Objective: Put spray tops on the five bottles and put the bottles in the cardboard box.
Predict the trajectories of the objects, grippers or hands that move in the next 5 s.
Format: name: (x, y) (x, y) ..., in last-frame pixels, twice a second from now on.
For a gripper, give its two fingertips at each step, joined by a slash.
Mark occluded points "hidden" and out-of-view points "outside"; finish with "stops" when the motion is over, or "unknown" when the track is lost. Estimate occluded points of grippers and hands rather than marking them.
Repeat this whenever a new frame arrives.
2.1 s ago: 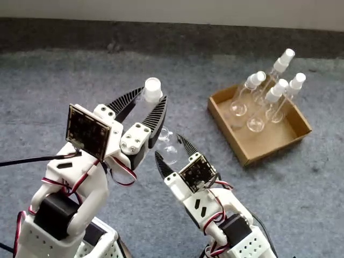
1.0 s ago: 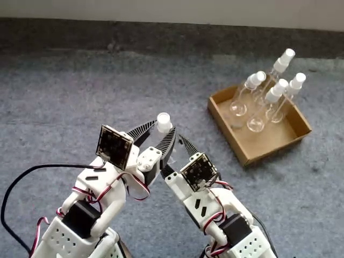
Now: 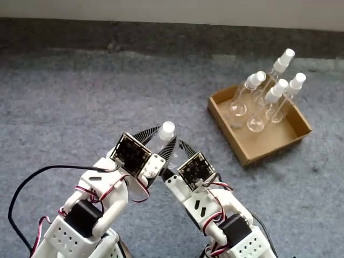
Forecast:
white spray top: (167, 131) (167, 131) (166, 133) (168, 131) (177, 126) (188, 120) (199, 115) (235, 102) (263, 84) (300, 86) (314, 102)
clear plastic bottle: (169, 152) (169, 152) (169, 153) (170, 152) (177, 149) (187, 144) (197, 139) (232, 125) (257, 110) (285, 113) (295, 126)
left gripper: (160, 126)/(176, 135) (160, 126)/(176, 135) (160, 128)/(176, 137) (153, 126)/(177, 138) (135, 129)/(160, 140) (114, 137)/(130, 142) (92, 145)/(99, 145) (97, 162)/(103, 161) (99, 164)/(105, 163) stops
right gripper: (159, 155)/(179, 139) (159, 156)/(179, 140) (159, 157)/(179, 142) (160, 156)/(180, 141) (166, 151)/(188, 138) (176, 145)/(199, 134) (185, 140)/(210, 131) (218, 123)/(249, 117) (245, 109)/(272, 107) (272, 106)/(298, 112) (286, 113)/(314, 123)

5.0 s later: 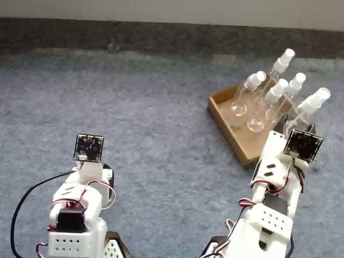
white spray top: (314, 102) (316, 100) (322, 93) (320, 97) (317, 101) (315, 104) stops
clear plastic bottle: (295, 126) (296, 123) (302, 115) (299, 119) (297, 123) (294, 126) stops
right gripper: (286, 113)/(314, 123) (288, 112)/(316, 120) (293, 107)/(316, 116) (291, 111)/(313, 120) (288, 114)/(311, 124) (286, 118)/(308, 127) (288, 116)/(322, 131) (298, 107)/(334, 127) (292, 107)/(323, 126) (260, 123)/(275, 130) (235, 143)/(241, 143)

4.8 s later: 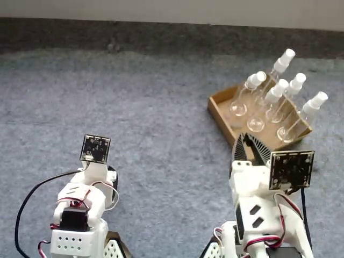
left gripper: (105, 167)/(110, 166) (106, 169)/(111, 168) (108, 177)/(112, 177) (107, 184)/(111, 184) stops
right gripper: (241, 133)/(247, 133) (232, 152)/(238, 152) (226, 160)/(232, 160) (216, 171)/(222, 169) (212, 184)/(218, 182) (212, 180)/(217, 179) stops

